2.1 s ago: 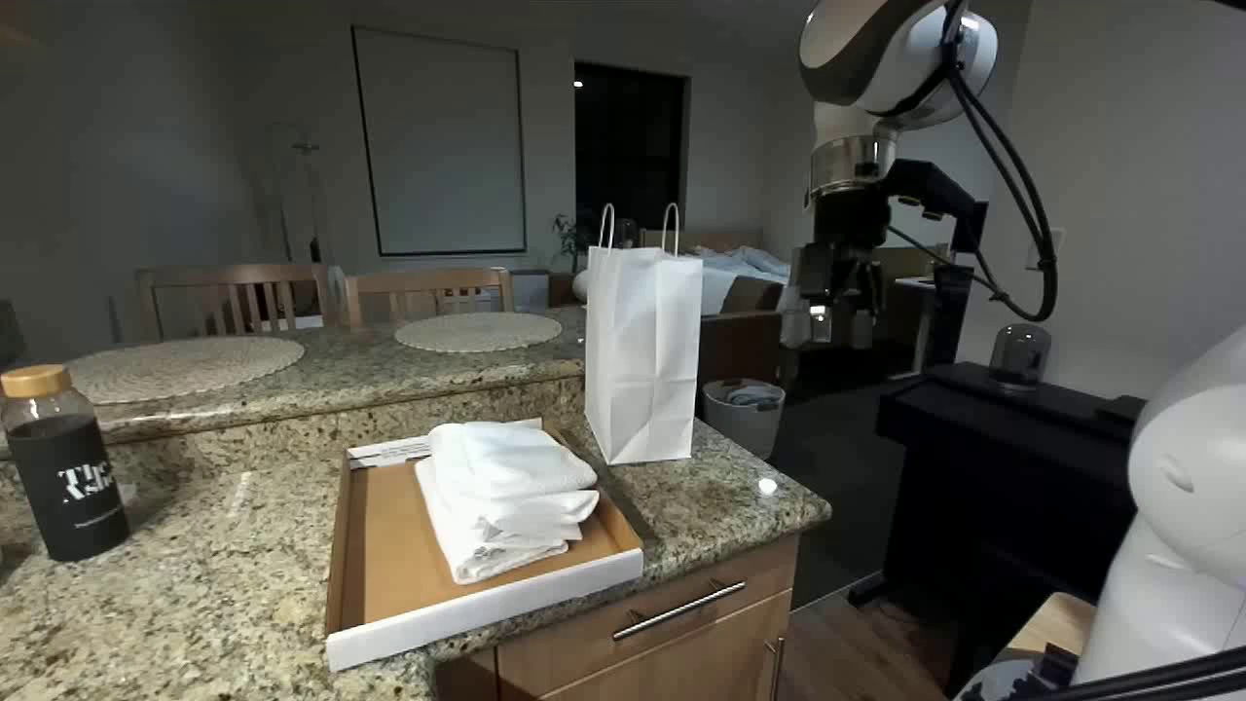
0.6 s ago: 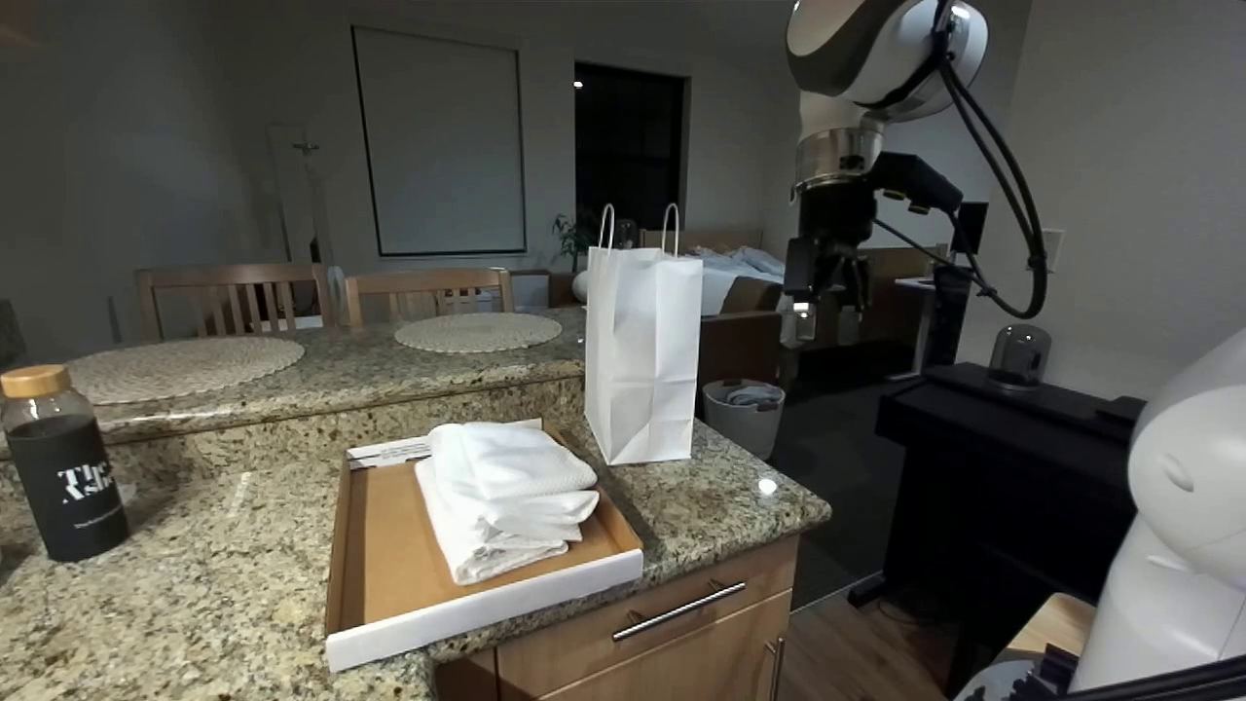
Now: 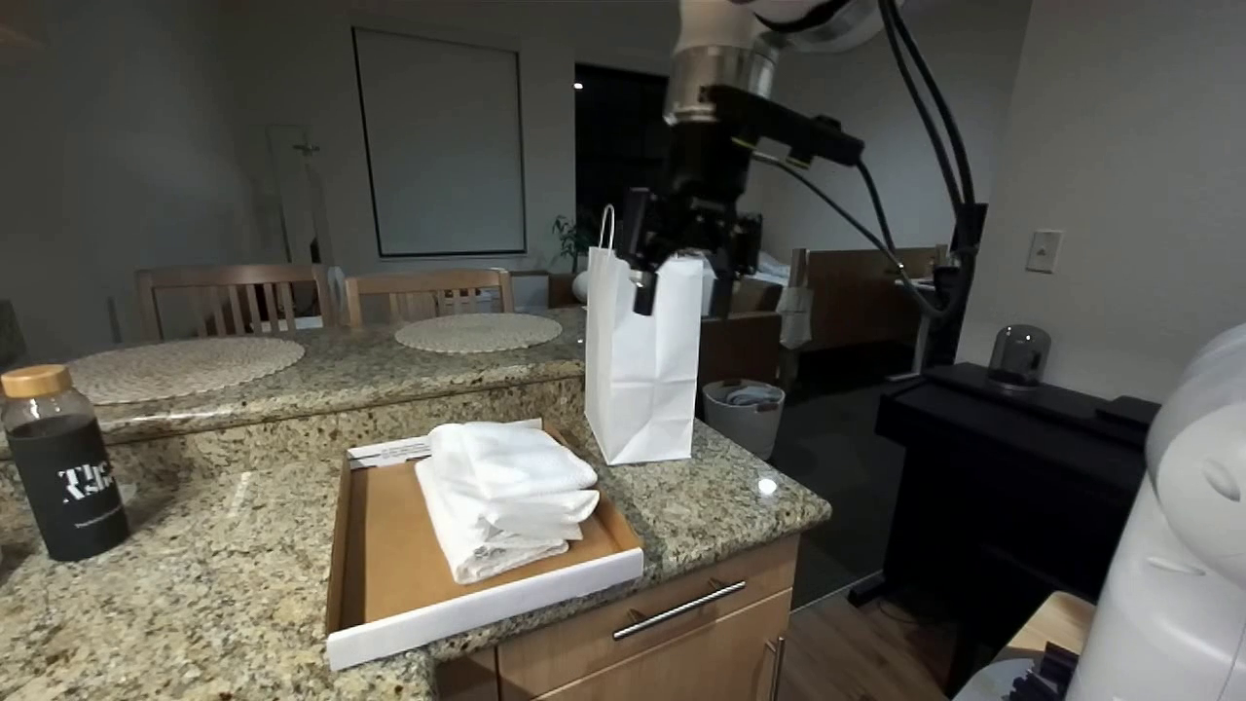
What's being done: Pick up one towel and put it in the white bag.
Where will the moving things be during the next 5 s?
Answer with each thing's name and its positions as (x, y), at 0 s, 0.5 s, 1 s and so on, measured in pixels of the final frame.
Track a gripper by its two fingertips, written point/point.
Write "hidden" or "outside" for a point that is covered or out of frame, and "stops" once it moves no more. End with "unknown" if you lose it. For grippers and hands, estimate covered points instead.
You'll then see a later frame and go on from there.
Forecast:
gripper: (720, 318)/(651, 316) (588, 291)/(503, 292) (575, 312)/(496, 314) (562, 363)/(491, 378) (535, 420)/(471, 445) (541, 443)/(486, 474) (525, 455)/(470, 486) (536, 447)/(484, 480) (556, 449)/(507, 482) (530, 444)/(478, 476) (536, 453)/(486, 486)

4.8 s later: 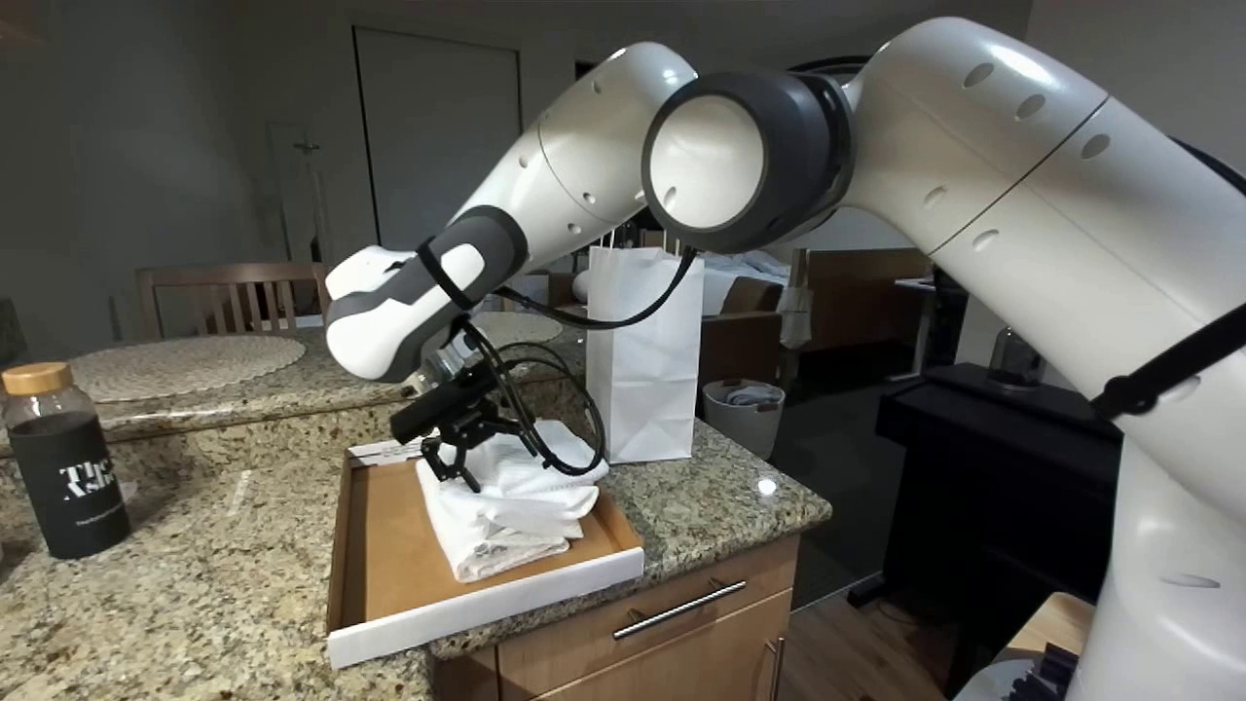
small white towel: (526, 460) (529, 460) (532, 460) (521, 458) (516, 438) (509, 372) (517, 257) (569, 136) (618, 103) (658, 112) (652, 134)
gripper: (533, 454)/(482, 487) (557, 446)/(510, 480) (569, 454)/(535, 481) (545, 476)/(532, 485) (521, 446)/(514, 448) (506, 379)/(499, 379) (523, 261)/(516, 260) (573, 118)/(566, 116) (654, 101)/(649, 99) (655, 105)/(651, 103) (647, 125)/(643, 124)

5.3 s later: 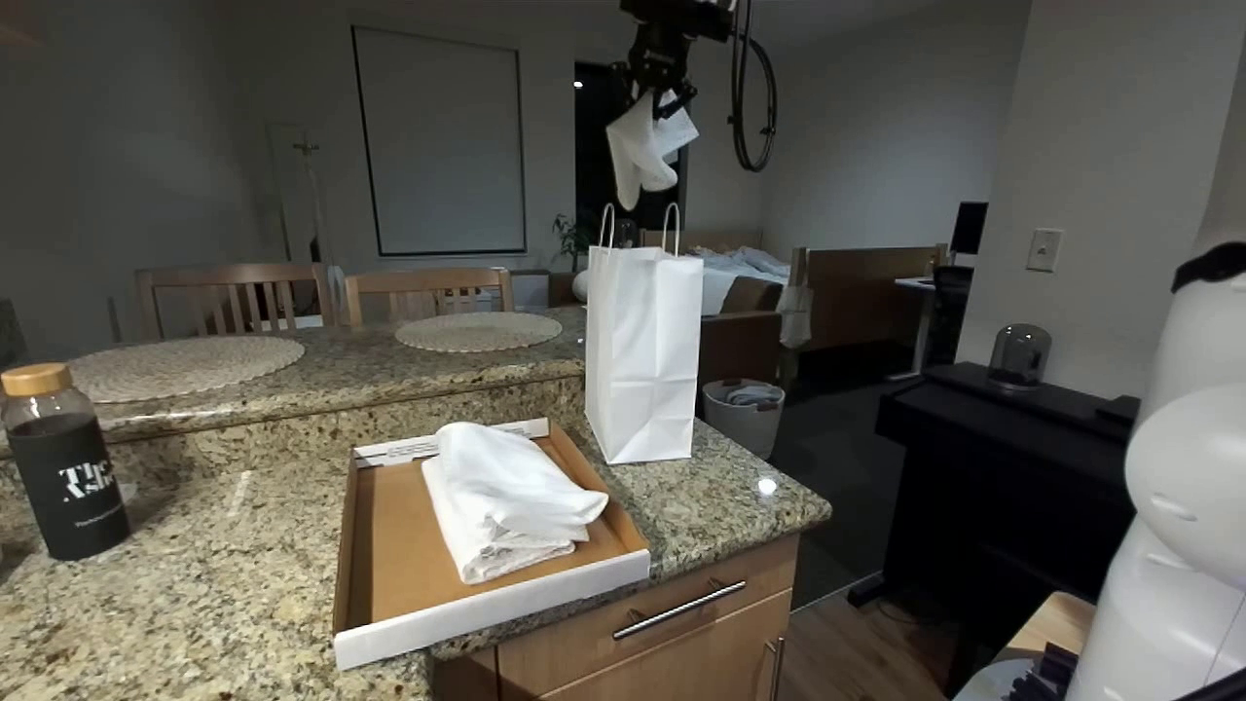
small white towel: (648, 146) (647, 180) (630, 202) (619, 208) (622, 200) (633, 213) (634, 226) (636, 240) (635, 254) (631, 265) hidden
gripper: (641, 144)/(637, 143) (643, 179)/(639, 178) (623, 199)/(619, 199) (599, 216)/(594, 215) (623, 188)/(619, 187) (625, 202)/(622, 200) (632, 194)/(629, 192) (623, 229)/(619, 227) (625, 247)/(622, 246) (638, 243)/(611, 236) (653, 203)/(604, 187)

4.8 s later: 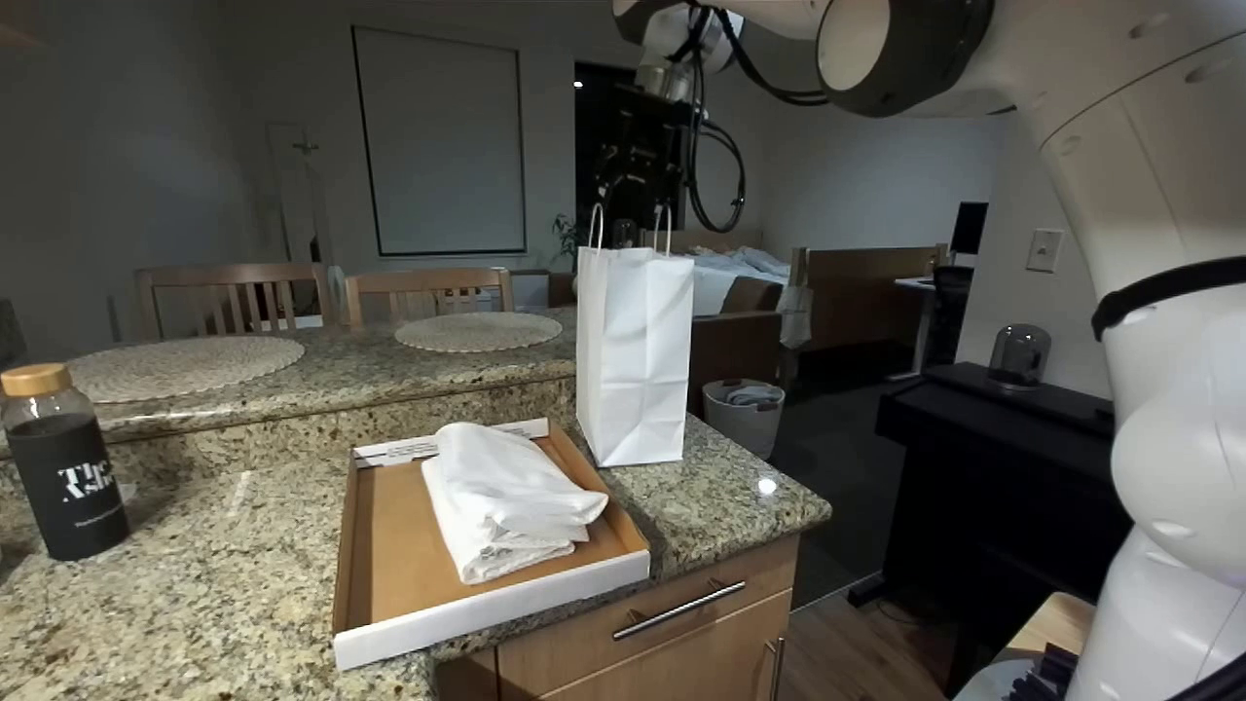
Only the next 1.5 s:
gripper: (647, 227)/(606, 215) (662, 157)/(605, 139) (683, 116)/(616, 105) (676, 78)/(616, 62)

